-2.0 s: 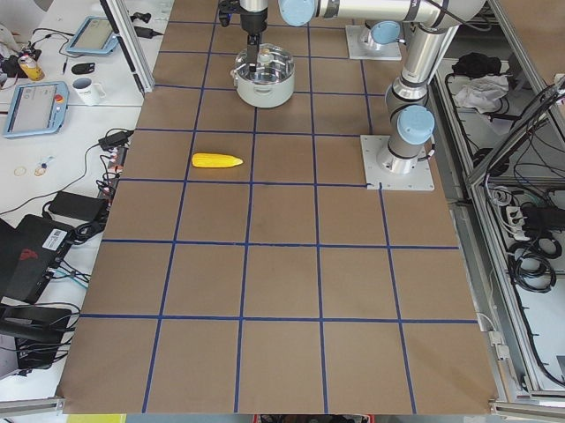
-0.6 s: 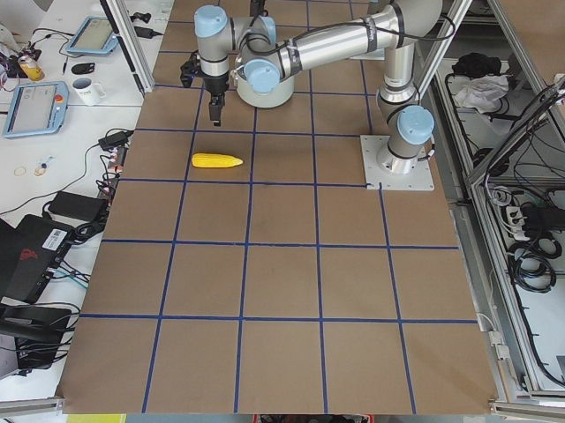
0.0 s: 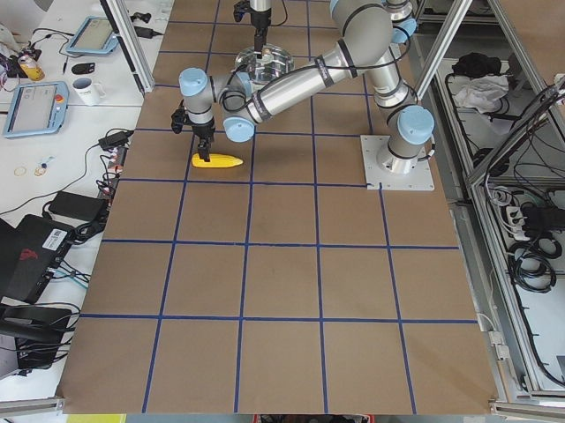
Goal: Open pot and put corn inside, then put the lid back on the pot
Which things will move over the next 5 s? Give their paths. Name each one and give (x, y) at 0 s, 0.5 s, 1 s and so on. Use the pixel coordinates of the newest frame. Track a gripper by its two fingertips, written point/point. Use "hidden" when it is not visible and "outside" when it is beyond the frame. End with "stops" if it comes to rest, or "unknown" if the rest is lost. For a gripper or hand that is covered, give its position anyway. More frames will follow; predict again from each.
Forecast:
yellow corn cob: (216, 160) (217, 156) (218, 152) (220, 144) (233, 112) (246, 79) (258, 56) (264, 62) (266, 68) (265, 73) (264, 77)
robot's left gripper: (208, 161)/(212, 142) (208, 169)/(212, 151) (210, 168)/(211, 159) (213, 154)/(213, 145) (220, 108)/(220, 102) (238, 70)/(238, 64) (254, 64)/(254, 59) (260, 73)/(261, 68) (260, 73)/(261, 66) (258, 72)/(260, 58) (246, 64)/(248, 49)
robot's right gripper: (260, 59)/(264, 46) (259, 61)/(262, 52) (259, 60)/(261, 54) (254, 51)/(256, 45) (248, 17)/(249, 12) outside outside outside outside outside outside

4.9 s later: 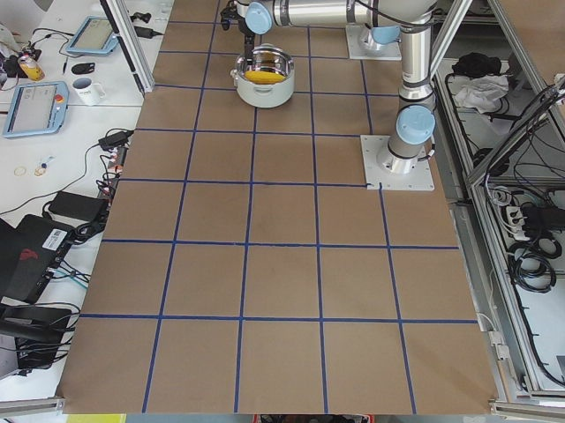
glass pot lid: hidden hidden (266, 50) (266, 57) (266, 61) stops
robot's left gripper: (250, 65)/(252, 50) (231, 68)/(234, 52) (231, 72)/(234, 56) (244, 73)/(246, 57) (251, 73)/(254, 56) stops
robot's right gripper: outside (266, 16)/(267, 10) (261, 47)/(261, 41) (262, 56)/(262, 49) (261, 59)/(261, 53) (261, 60)/(261, 54) (260, 61)/(260, 54) (260, 60)/(259, 49) (262, 39)/(261, 26) (269, 23)/(268, 10) (264, 1)/outside

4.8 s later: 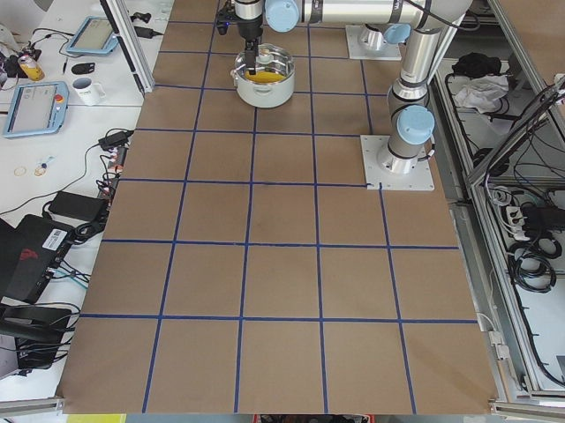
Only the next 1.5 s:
robot's right gripper: (267, 14)/(266, 1) outside outside outside

